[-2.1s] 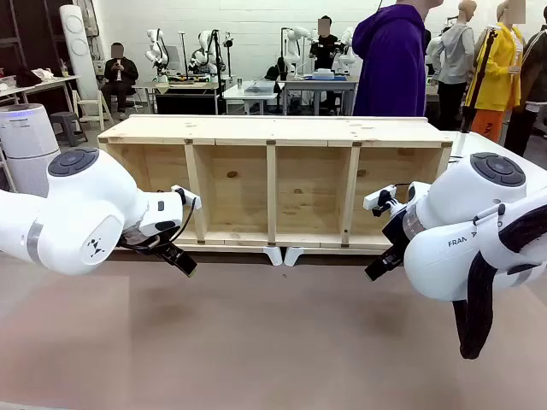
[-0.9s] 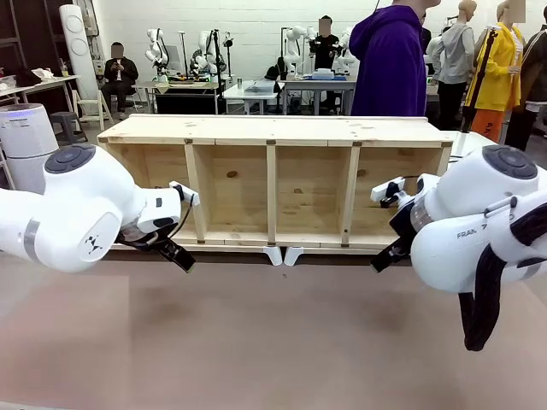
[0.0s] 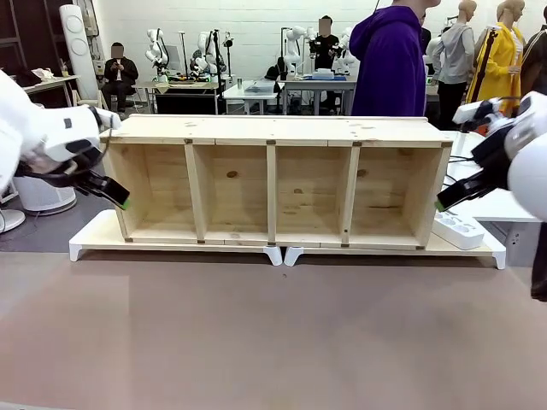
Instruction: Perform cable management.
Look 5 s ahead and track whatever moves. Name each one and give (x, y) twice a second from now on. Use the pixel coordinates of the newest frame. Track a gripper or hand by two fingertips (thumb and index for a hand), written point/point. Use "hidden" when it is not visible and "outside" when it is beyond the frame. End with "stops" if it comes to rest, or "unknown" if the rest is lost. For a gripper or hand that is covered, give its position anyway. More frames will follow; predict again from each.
black power cable with plug: (463, 164) (463, 164) (463, 164) (463, 164) (463, 164) (463, 164) (460, 160) (446, 153) (426, 157) (410, 164) hidden
hand on the left: outside outside outside outside outside outside outside outside (355, 106)/(359, 114) (290, 108)/(299, 114) outside
hand on the right: outside outside outside outside outside outside (462, 140)/(467, 141) (431, 106)/(431, 114) (397, 102)/(392, 108) outside outside
robot's left gripper: (128, 206)/(94, 192) (85, 179)/(43, 160) (63, 165)/(10, 145) (67, 168)/(14, 147) stops
robot's right gripper: (481, 192)/(443, 204) (530, 176)/(486, 190) (538, 207)/(497, 226) stops

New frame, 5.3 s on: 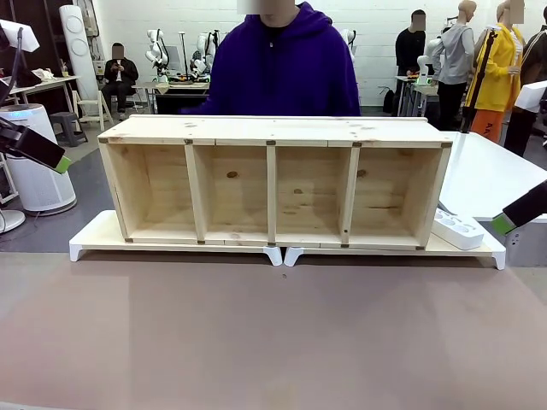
black power cable with plug: hidden hidden hidden hidden hidden (218, 255) (214, 261) (208, 270) (203, 278) (202, 282) (202, 285)

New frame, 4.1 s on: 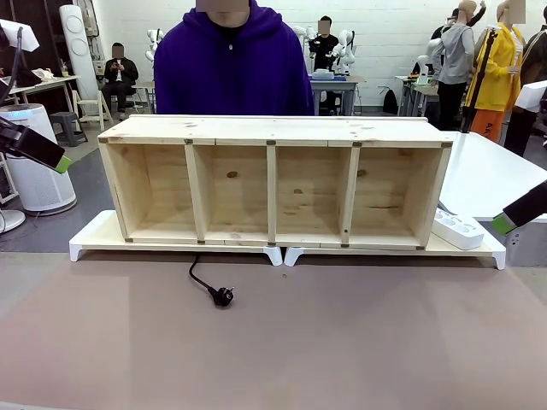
robot's right gripper: (539, 207)/(498, 225) (539, 207)/(498, 225) (539, 207)/(498, 225) (537, 207)/(496, 226) (419, 192)/(389, 216) (323, 194)/(302, 221) (277, 225)/(258, 250) (256, 240)/(225, 258) (250, 237)/(219, 255) (250, 236)/(220, 255) (260, 257)/(232, 275)

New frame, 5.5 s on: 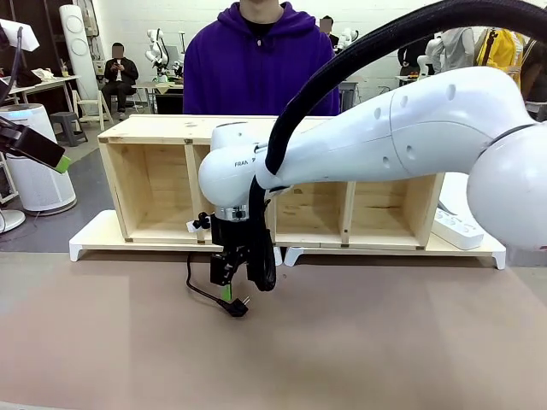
black power cable with plug: (203, 286) (203, 286) (203, 286) (203, 285) (203, 284) (203, 284) (203, 284) (213, 289) (235, 300) (267, 317) (285, 325)
robot's right gripper: (251, 283)/(226, 299) (239, 296)/(217, 313) (235, 300)/(217, 315) (231, 304)/(223, 311) (227, 308)/(226, 308) (228, 306)/(224, 309) (228, 306)/(224, 309) (233, 312)/(229, 316) (270, 334)/(265, 338) (300, 357)/(295, 362) (326, 384)/(320, 388)

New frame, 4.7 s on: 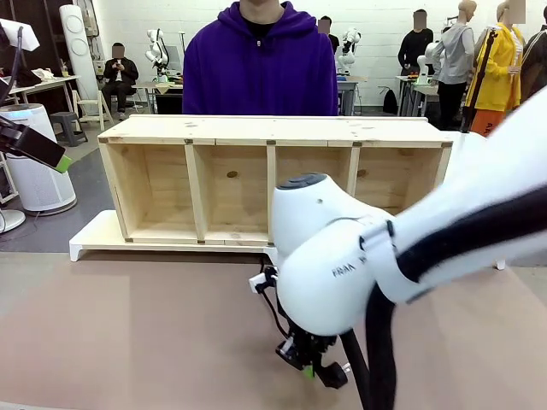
black power cable with plug: (281, 325) (287, 326) (295, 324) (308, 307) (339, 264) (376, 256) (382, 256) (389, 256) (394, 241) (398, 222) (397, 216)
robot's right gripper: (314, 371)/(308, 376) (328, 384)/(322, 389) (329, 384)/(322, 389) (343, 356)/(337, 360) (395, 288)/(388, 289) (472, 270)/(463, 270) (508, 267)/(499, 266) (507, 268)/(499, 267) (517, 249)/(508, 248) (520, 208)/(513, 208) (516, 177)/(508, 178)

